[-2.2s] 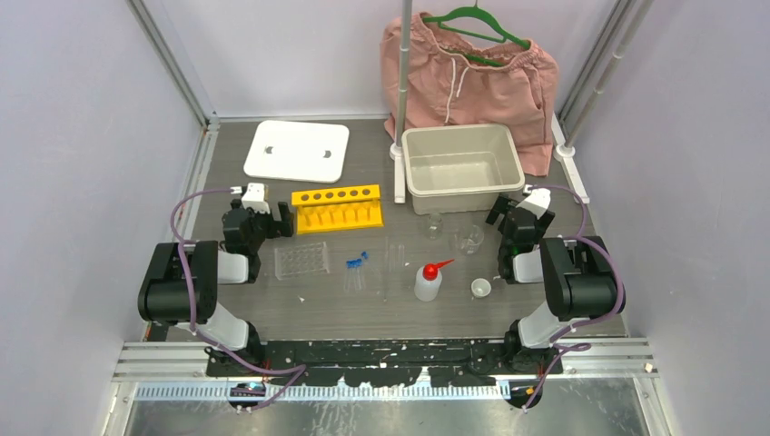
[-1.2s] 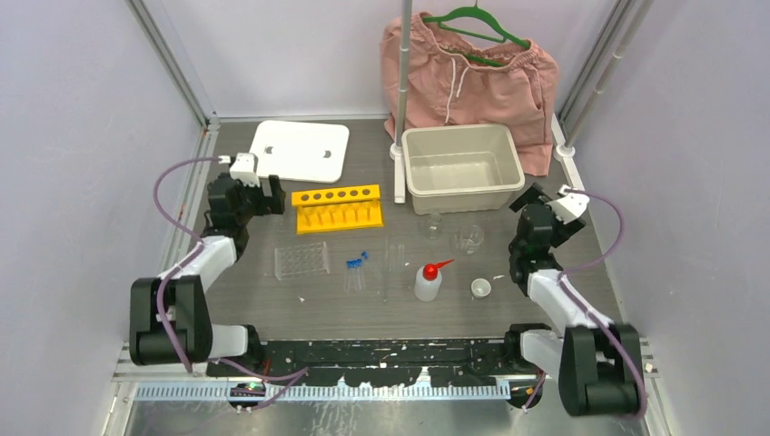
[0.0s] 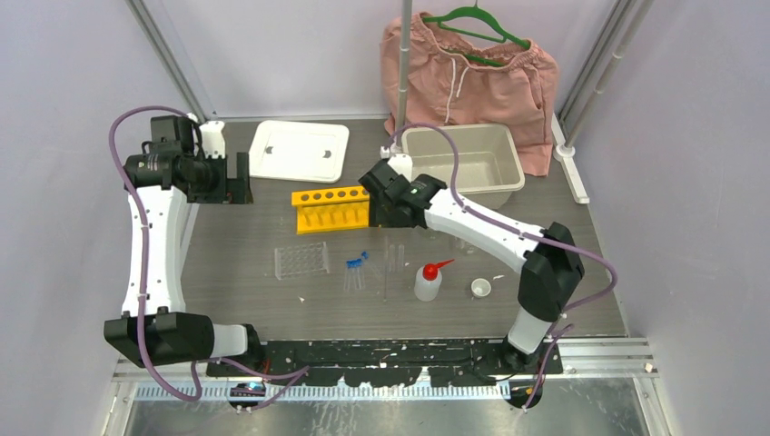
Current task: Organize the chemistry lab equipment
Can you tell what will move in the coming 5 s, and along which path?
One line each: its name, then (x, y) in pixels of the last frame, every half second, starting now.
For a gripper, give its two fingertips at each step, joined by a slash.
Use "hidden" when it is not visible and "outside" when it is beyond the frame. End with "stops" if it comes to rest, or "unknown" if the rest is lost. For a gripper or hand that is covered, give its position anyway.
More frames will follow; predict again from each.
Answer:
long glass test tube: (385, 267) (385, 267) (384, 269) (383, 270) (372, 265) (337, 244) (301, 214) (286, 210) stops
robot's left gripper: (212, 199)/(251, 199) (217, 200)/(254, 200) (223, 201)/(257, 202) (224, 201)/(258, 202) (229, 203)/(262, 205) (247, 205)/(276, 207) (276, 210)/(292, 211) (285, 211)/(291, 210) (287, 212)/(290, 212) stops
robot's right gripper: (379, 219)/(398, 219) (376, 246)/(389, 246) (378, 251)/(388, 251) (379, 255)/(389, 255) (378, 254)/(384, 254) (329, 203)/(337, 203) (294, 177)/(301, 177) (277, 168)/(285, 168) (278, 169)/(297, 171) (278, 173)/(295, 175) (276, 176)/(286, 176)

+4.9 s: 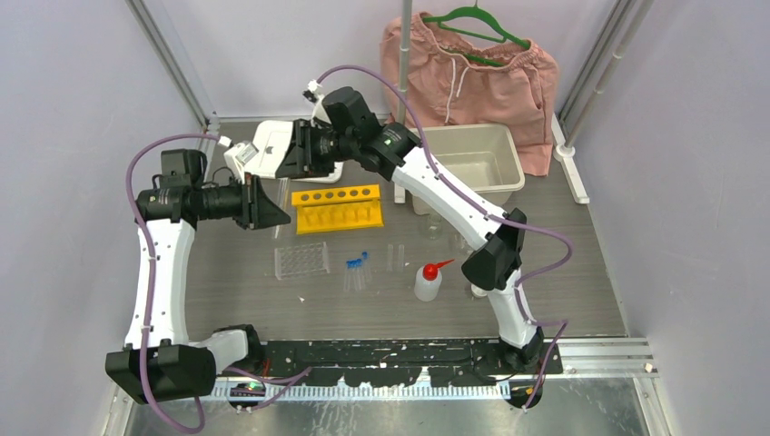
long glass test tube: (282, 207) (295, 206) (340, 193) (338, 195) (338, 195) hidden hidden hidden hidden hidden (344, 194)
robot's left gripper: (286, 216)/(289, 217) (274, 215)/(296, 221) (253, 217)/(283, 216) (245, 226)/(277, 224) (244, 225)/(276, 225) stops
robot's right gripper: (278, 175)/(288, 176) (285, 174)/(291, 173) (331, 152)/(339, 149) (318, 155)/(326, 151) (320, 161)/(327, 157) (324, 166)/(331, 162) (331, 169)/(338, 166) (335, 178)/(342, 176) (335, 181)/(345, 178) (333, 177)/(362, 169) (369, 201)/(386, 201)

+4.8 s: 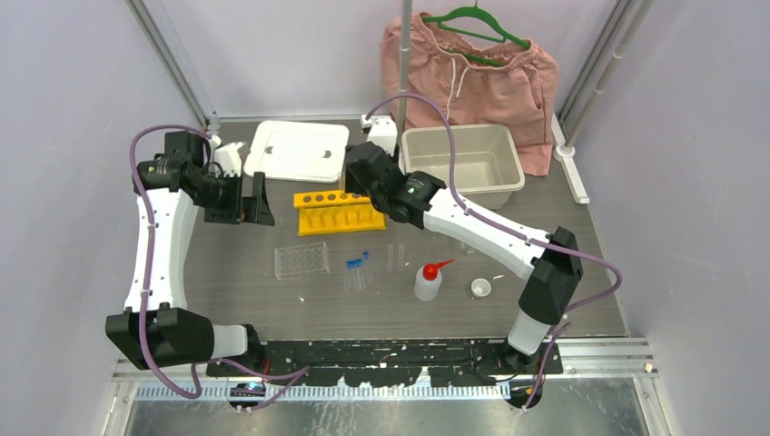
short glass test tube: (391, 257) (391, 257) (391, 257) (384, 253) (344, 233) (304, 212) (287, 208) (281, 210) (277, 210) (275, 207) (274, 203)
robot's left gripper: (240, 221)/(273, 221) (240, 221)/(273, 221) (239, 219)/(272, 221) (238, 218)/(271, 220) (242, 220)/(274, 221) (263, 222)/(283, 224) (271, 225)/(284, 226) (271, 223)/(280, 223) (267, 223)/(279, 223) (274, 223)/(276, 223) (273, 223)/(276, 223)
robot's right gripper: (353, 174)/(377, 173) (380, 239)/(390, 239) (385, 247)/(395, 248) (384, 253)/(394, 254) (381, 248)/(384, 248) (303, 190)/(307, 191) (278, 197)/(281, 197) (273, 204)/(276, 205) (273, 205)/(276, 205) (270, 205)/(273, 206) (257, 187)/(277, 192)

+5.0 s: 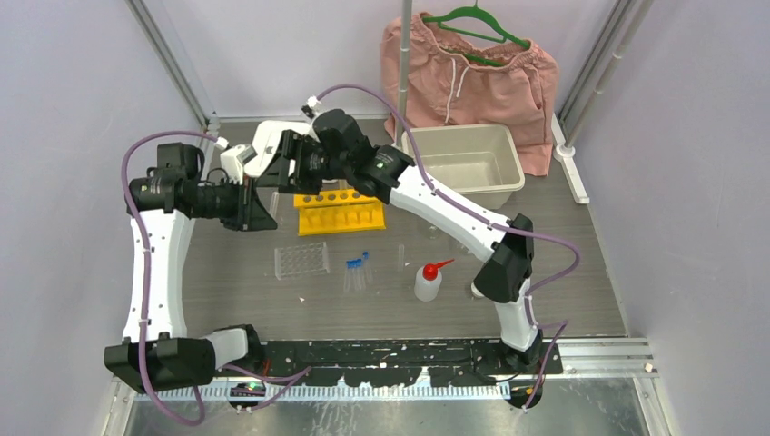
short glass test tube: (274, 202) (275, 213) (277, 212) (292, 210) (313, 211) hidden hidden hidden hidden hidden hidden
robot's left gripper: (274, 223)/(276, 224) (275, 226)/(277, 227) (275, 226)/(277, 227) (257, 221)/(285, 228) (236, 225)/(268, 222) (231, 229)/(264, 224) stops
robot's right gripper: (257, 186)/(277, 191) (269, 204)/(284, 205) (271, 201)/(275, 201) (288, 193)/(292, 193) (311, 201)/(316, 199) (309, 209)/(313, 207) (307, 196)/(311, 194) stops

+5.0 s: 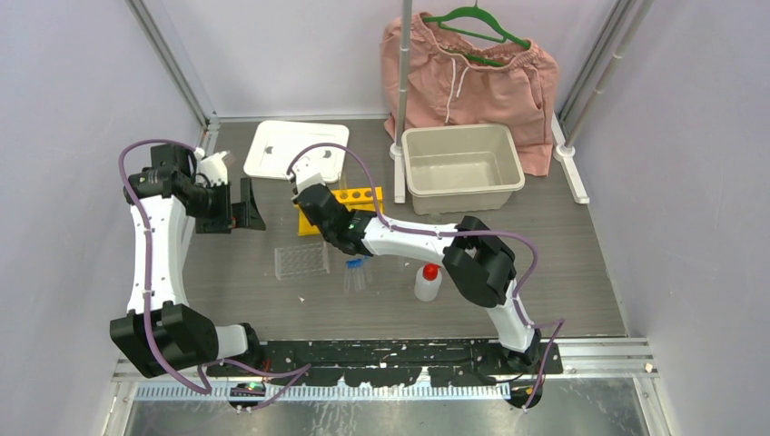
robot's right gripper: (310, 199)/(314, 196) (311, 197)/(315, 195) (313, 201)/(317, 199) (316, 212)/(326, 207) (333, 197)/(352, 194) (396, 236)/(410, 238) (397, 242)/(408, 244) (393, 239)/(403, 241) (389, 249)/(403, 250) (396, 251)/(408, 252) (395, 258)/(406, 259)

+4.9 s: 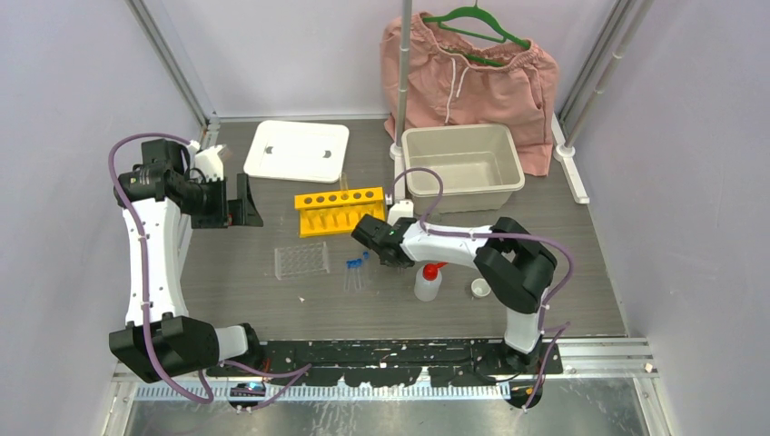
short glass test tube: hidden hidden hidden (393, 260) (378, 251) (344, 230) (313, 211) (297, 205) (280, 199) (274, 201) (275, 209)
robot's left gripper: (228, 225)/(262, 222) (228, 224)/(261, 221) (228, 222)/(261, 219) (229, 221)/(262, 219) (231, 221)/(263, 218) (245, 221)/(270, 220) (273, 215)/(286, 216) (280, 212)/(286, 213) (280, 212)/(282, 213) (278, 222)/(280, 224) (279, 225)/(281, 226)
robot's right gripper: (395, 257)/(406, 257) (395, 258)/(405, 259) (392, 257)/(397, 258) (391, 255)/(403, 256) (392, 252)/(397, 253) (363, 214)/(367, 214) (301, 203)/(305, 203) (273, 197)/(276, 197) (261, 183)/(281, 184) (272, 201)/(295, 198) (269, 208)/(283, 206)

